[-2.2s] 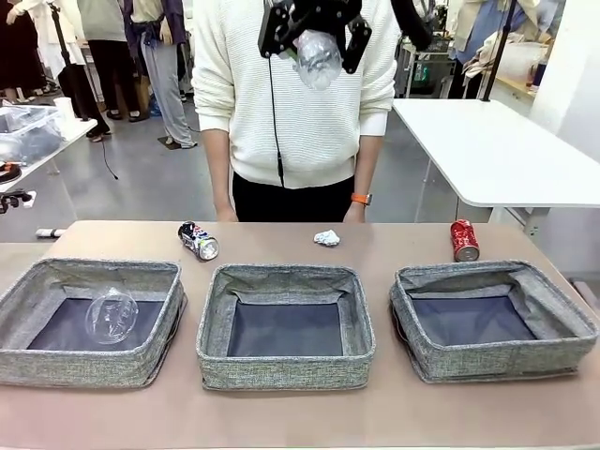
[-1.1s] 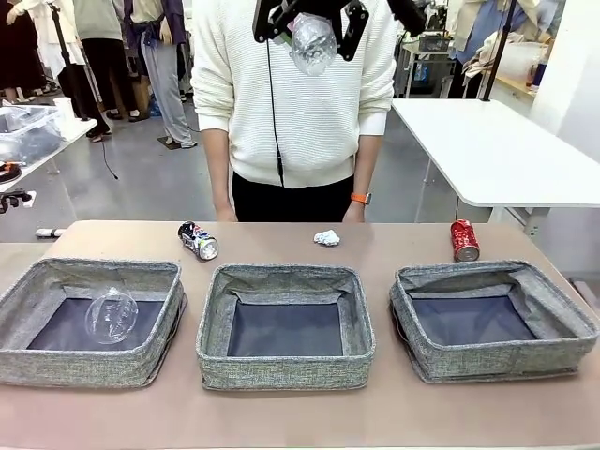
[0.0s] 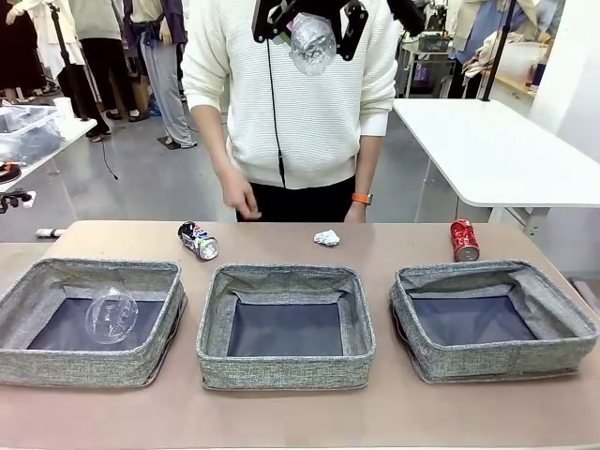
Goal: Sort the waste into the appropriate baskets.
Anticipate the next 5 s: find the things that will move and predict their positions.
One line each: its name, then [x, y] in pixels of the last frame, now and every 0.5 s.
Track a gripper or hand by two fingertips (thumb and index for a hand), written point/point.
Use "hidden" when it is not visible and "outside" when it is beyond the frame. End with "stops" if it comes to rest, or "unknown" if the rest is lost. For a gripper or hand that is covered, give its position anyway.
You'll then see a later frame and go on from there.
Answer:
clear plastic bottle with blue cap: [310, 41] [310, 41] [310, 41] [298, 49] [122, 190] [108, 205] [98, 241] [102, 269] [103, 284] [84, 316] [102, 341]
clear plastic cup: [112, 316] [112, 316] [112, 316] [112, 316] [112, 316] [112, 316] [112, 316] [113, 316] [116, 318] [138, 313] [138, 313]
hand on the left: [256, 211]/[258, 217] [191, 193]/[156, 209] [176, 199]/[137, 216] [173, 200]/[136, 217] [173, 200]/[136, 217] [174, 203]/[138, 220] [174, 204]/[139, 220] [174, 204]/[139, 220] [174, 204]/[140, 219] [178, 202]/[151, 217] [193, 207]/[176, 221]
robot's right gripper: [296, 77]/[296, 77] [296, 77]/[296, 77] [296, 77]/[296, 77] [288, 85]/[288, 85] [134, 219]/[134, 219] [116, 234]/[116, 234] [112, 280]/[112, 280] [121, 270]/[100, 292] [121, 262]/[92, 290] [115, 253]/[81, 279] [117, 248]/[81, 269]

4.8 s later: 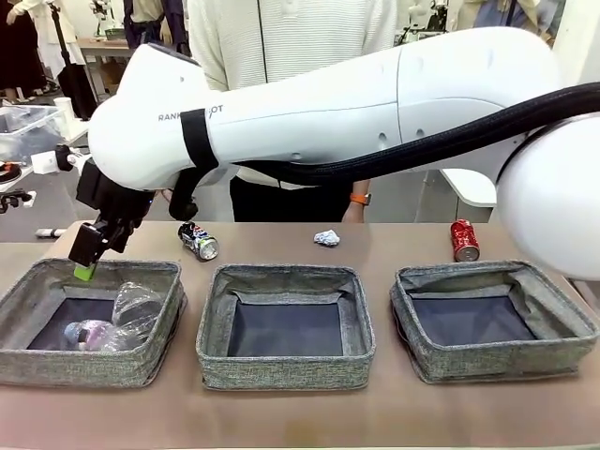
clear plastic bottle with blue cap: [106, 338] [97, 344] [92, 348] stops
hand on the left: [184, 202]/[163, 216] [208, 215]/[197, 229] [217, 224]/[211, 238] [208, 226]/[202, 241] [223, 226]/[217, 241] [241, 228]/[235, 244] stops
hand on the right: [342, 230]/[348, 244] [325, 228]/[330, 242] [313, 228]/[319, 242] [312, 229]/[318, 243] [324, 229]/[330, 243] [341, 231]/[347, 245] [345, 232]/[351, 246] [344, 231]/[349, 245] [342, 216]/[347, 223] [377, 207]/[401, 217] [405, 201]/[445, 213]
robot's left gripper: outside outside outside [4, 155]/[5, 231] [12, 160]/[13, 232] outside outside stops
robot's right gripper: [115, 254]/[80, 278] [144, 199]/[98, 200] [274, 126]/[234, 91] [315, 148]/[281, 108] [372, 173]/[355, 118] [580, 185]/[589, 117] [587, 234]/[593, 172] [589, 230]/[597, 167] stops

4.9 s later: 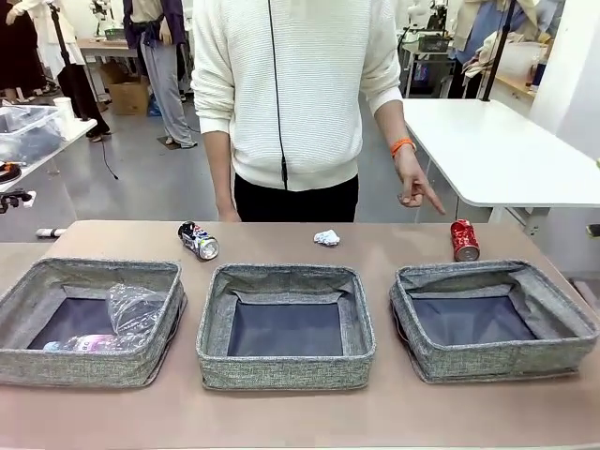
crushed red soda can: [464, 240] [464, 240] [464, 240] [464, 240] [464, 240] [464, 240] [458, 240] [451, 240] stops
robot's right gripper: [590, 230]/[597, 167] [590, 230]/[597, 167] [549, 244]/[513, 213] [553, 239]/[506, 222] [526, 229]/[485, 222] [509, 233]/[473, 229] [491, 246]/[456, 239] [472, 252]/[440, 245] [469, 255]/[441, 249] [451, 250]/[447, 249] [454, 249]/[443, 247]

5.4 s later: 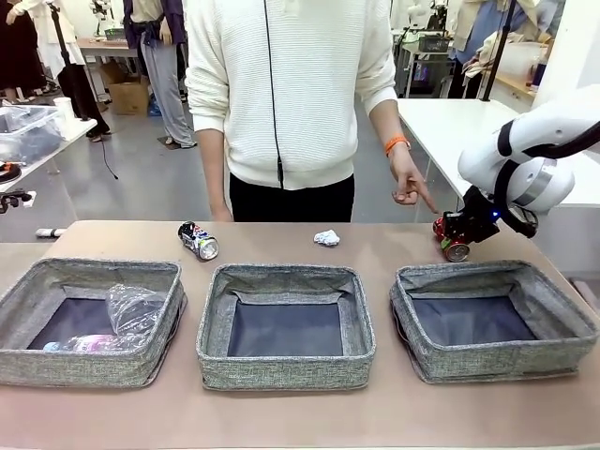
crushed red soda can: [451, 240] [494, 205] [518, 231] [445, 233] [329, 185] [298, 112] [295, 70] [298, 55] [298, 49] stops
hand on the left: [233, 228]/[227, 243] [224, 227]/[217, 242] [209, 225]/[203, 240] [208, 226]/[202, 241] [208, 227]/[202, 242] [223, 228]/[217, 243] [241, 228]/[235, 243] stops
hand on the right: [398, 199]/[437, 212] [378, 196]/[408, 203] [327, 226]/[333, 240] [320, 227]/[325, 242] [321, 228]/[327, 242] [334, 229]/[339, 244] [345, 231]/[351, 245] [349, 231]/[354, 245] [350, 231]/[354, 245] [343, 222]/[345, 237] [319, 192]/[314, 212]
robot's right gripper: [454, 249]/[444, 246] [493, 218]/[480, 212] [520, 246]/[503, 238] [461, 247]/[444, 241] [322, 210]/[297, 208] [308, 115]/[281, 113] [310, 97]/[284, 94] [315, 64]/[287, 60] [312, 70]/[285, 66] stops

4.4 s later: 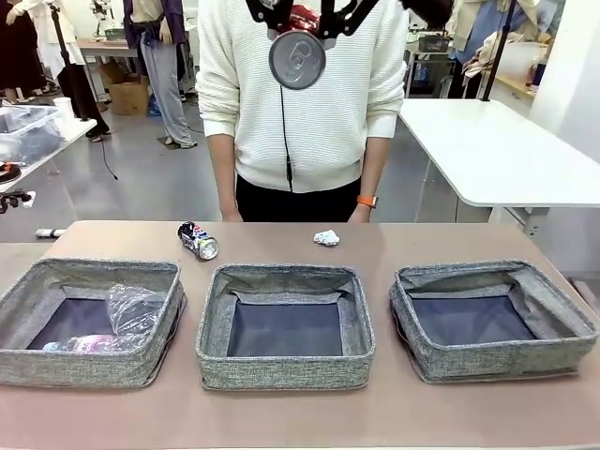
crushed red soda can: [298, 48] [298, 48] [298, 48] [298, 48] [306, 92] [332, 250] [330, 304] [317, 303] [307, 315] [296, 328] [294, 330]
hand on the left: [243, 229]/[236, 244] [241, 229]/[235, 244] [240, 230]/[234, 245] [239, 230]/[232, 245] [238, 230]/[232, 245] [238, 230]/[232, 245] [238, 230]/[232, 245] [236, 229]/[229, 244] [229, 229]/[223, 244] [223, 228]/[217, 243] [215, 227]/[210, 242]
hand on the right: [348, 228]/[352, 242] [324, 198]/[320, 217] [307, 191]/[307, 215] [295, 199]/[306, 229] [291, 202]/[307, 235] [290, 202]/[307, 234] [291, 202]/[307, 234] [291, 201]/[306, 229] [291, 196]/[301, 215] [291, 192]/[297, 201] [303, 207]/[308, 218]
robot's right gripper: [312, 70]/[284, 66] [312, 70]/[284, 66] [312, 70]/[284, 66] [312, 70]/[284, 66] [317, 107]/[292, 103] [352, 290]/[335, 285] [330, 314]/[315, 310] [341, 312]/[295, 297] [339, 311]/[294, 295] [338, 307]/[291, 285] [463, 227]/[442, 166]

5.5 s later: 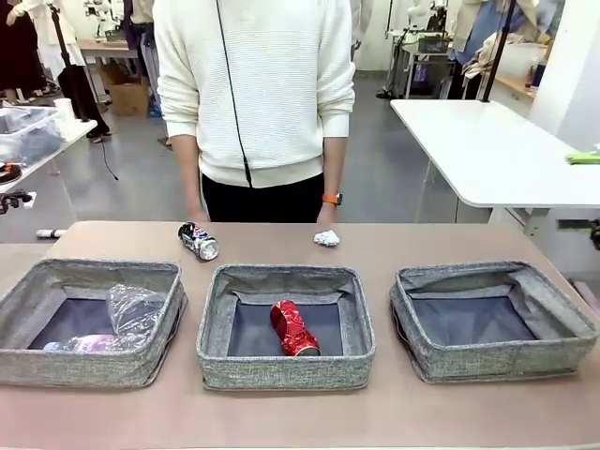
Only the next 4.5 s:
hand on the left: [208, 226]/[202, 241] [209, 226]/[203, 241] [233, 228]/[227, 243] stops
hand on the right: [317, 228]/[322, 243] [320, 228]/[325, 243] [335, 228]/[339, 243] [324, 200]/[328, 222] [310, 179]/[325, 209] [304, 179]/[321, 211] stops
robot's right gripper: [557, 221]/[565, 159] [546, 223]/[553, 161] [548, 223]/[555, 161] [548, 223]/[555, 161] [548, 223]/[555, 161] [546, 224]/[552, 163] [408, 218]/[371, 187] [385, 235]/[343, 221] [373, 235]/[335, 230] [357, 237]/[325, 236]

